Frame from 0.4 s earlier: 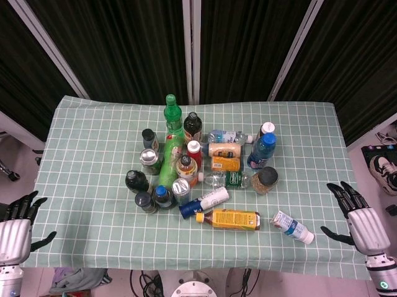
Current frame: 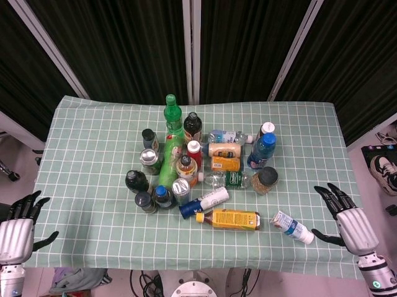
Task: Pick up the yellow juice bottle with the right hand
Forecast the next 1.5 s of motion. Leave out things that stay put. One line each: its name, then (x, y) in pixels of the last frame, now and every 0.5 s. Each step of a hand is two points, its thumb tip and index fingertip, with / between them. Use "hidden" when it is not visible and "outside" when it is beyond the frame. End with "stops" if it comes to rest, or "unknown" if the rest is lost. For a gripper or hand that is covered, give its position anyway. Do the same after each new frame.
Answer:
yellow juice bottle: (229, 220) (229, 220) (226, 217) (215, 220)
right robot hand: (312, 230)/(315, 187) (254, 235)/(243, 196) (232, 229)/(220, 203) (222, 230)/(209, 206)

